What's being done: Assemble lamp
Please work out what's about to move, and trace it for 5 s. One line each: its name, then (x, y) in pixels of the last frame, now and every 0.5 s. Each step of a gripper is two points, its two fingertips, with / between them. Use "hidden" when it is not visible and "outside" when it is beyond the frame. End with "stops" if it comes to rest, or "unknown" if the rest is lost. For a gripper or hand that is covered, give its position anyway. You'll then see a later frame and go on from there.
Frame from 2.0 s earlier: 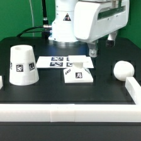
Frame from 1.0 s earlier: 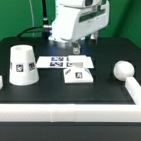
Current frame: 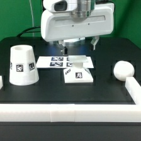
white lamp base: (78, 71) (78, 71) (78, 71) (77, 71) (77, 71) (85, 77) (96, 85) (108, 90) (120, 95) stops
gripper: (66, 53)/(89, 50) (66, 55)/(89, 54) (64, 62)/(87, 61) (67, 64)/(85, 63) (67, 64)/(85, 63) (75, 69)/(94, 67) (86, 78)/(106, 76) (96, 86)/(118, 84) (108, 90)/(132, 88) (109, 89)/(134, 87) (104, 84)/(134, 82)

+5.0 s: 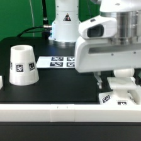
white lamp bulb: (124, 70) (124, 70) (124, 70) (124, 70) (124, 70) (124, 70) (124, 70) (124, 70) (123, 69) (121, 60) (119, 51)
gripper: (104, 84)/(134, 82) (101, 62)/(127, 60) (106, 62)/(131, 60) (110, 62)/(135, 61) (111, 60)/(136, 59) (111, 63)/(135, 62) (113, 71)/(136, 70) (112, 75)/(134, 74) (113, 75)/(132, 74) (107, 61)/(125, 58) (106, 55)/(126, 51)

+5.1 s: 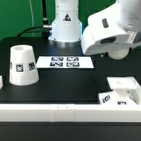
white lamp bulb: (118, 49) (116, 46) (111, 45) (112, 41) (117, 44) (122, 47) (125, 52) (125, 57) (124, 61) stops
gripper: (107, 56)/(127, 52) (105, 52)/(125, 46) (101, 50)/(123, 45) (102, 40)/(126, 38) (100, 44)/(124, 44) (111, 46)/(134, 45) (115, 51)/(137, 50) (117, 56)/(138, 55) (115, 60)/(137, 59) (113, 61)/(138, 59) (113, 57)/(139, 55)

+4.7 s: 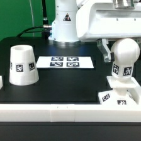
gripper: (113, 60)/(139, 59) (113, 53)/(140, 52) (116, 53)/outside (116, 58)/(140, 52) (115, 60)/(138, 53) (116, 59)/(136, 54) (113, 60)/(139, 56) (114, 57)/(140, 58) (113, 57)/(138, 60) (117, 57)/(137, 61) (116, 57)/(138, 62)

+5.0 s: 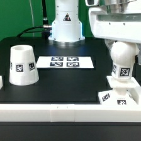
gripper: (116, 57)/(138, 62) (109, 58)/(138, 60) (107, 59)/(140, 57) (109, 61)/(139, 56) (113, 63)/(136, 56) (122, 63)/(133, 55) (125, 64)/(123, 55) (129, 64)/(118, 55) (128, 65)/(116, 57) (126, 65)/(117, 58) (118, 65)/(123, 58)

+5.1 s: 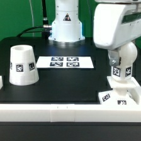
gripper: (117, 64)/(125, 58) (112, 64)/(130, 59) (109, 63)/(133, 60) (107, 62)/(134, 62) (109, 61)/(135, 64) (113, 60)/(133, 66) (114, 60)/(133, 66) (111, 58)/outside (110, 58)/outside (110, 61)/(138, 55) (117, 61)/(132, 54)

